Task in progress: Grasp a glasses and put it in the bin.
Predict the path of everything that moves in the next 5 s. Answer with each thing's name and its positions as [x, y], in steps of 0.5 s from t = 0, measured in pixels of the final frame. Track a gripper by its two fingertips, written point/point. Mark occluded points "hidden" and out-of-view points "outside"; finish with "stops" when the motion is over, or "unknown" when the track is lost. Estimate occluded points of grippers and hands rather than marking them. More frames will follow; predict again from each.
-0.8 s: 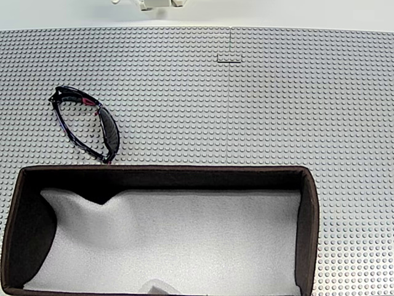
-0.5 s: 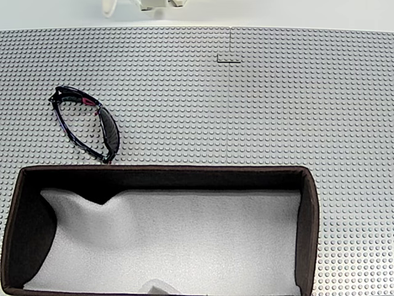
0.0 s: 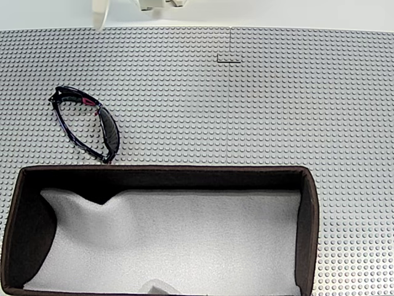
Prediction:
black and pink sunglasses: [88, 121] [88, 121] [88, 121] [88, 121] [95, 107] [75, 105] [69, 93] [71, 163] [76, 207] [81, 241] [86, 274]
white robot gripper: [97, 29]/[99, 31] [83, 59]/[86, 56] [68, 89]/[73, 81] [72, 101]/[78, 84] [83, 88]/[85, 84] [75, 71]/[78, 72] [63, 59]/[66, 61] [68, 125]/[70, 124] [71, 114]/[74, 113] [74, 79]/[78, 80] [76, 44]/[81, 46]

